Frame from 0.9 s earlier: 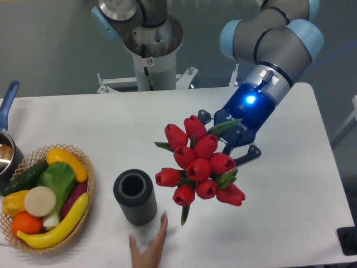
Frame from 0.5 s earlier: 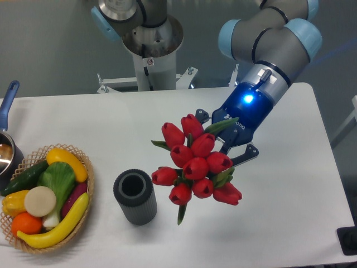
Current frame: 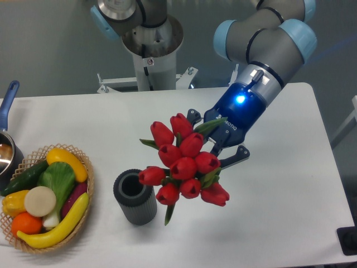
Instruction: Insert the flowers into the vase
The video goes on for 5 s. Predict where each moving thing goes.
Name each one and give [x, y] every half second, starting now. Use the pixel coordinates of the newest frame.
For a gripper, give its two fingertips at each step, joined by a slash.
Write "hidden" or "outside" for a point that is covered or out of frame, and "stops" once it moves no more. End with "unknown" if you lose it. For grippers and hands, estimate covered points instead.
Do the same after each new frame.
red tulip bouquet: [184, 164] [146, 163] [126, 144] [122, 146] [127, 156] [129, 167] [129, 175] [127, 179] [127, 179] [129, 185] [129, 185]
gripper: [193, 178]/[179, 167] [159, 184]/[147, 171] [131, 166]/[122, 152] [125, 167]/[117, 153] [129, 174]/[121, 160] [132, 185]/[124, 172] [133, 187]/[125, 175] [132, 190]/[124, 177] [136, 193]/[126, 176] [147, 196]/[129, 168] [167, 192]/[144, 164]

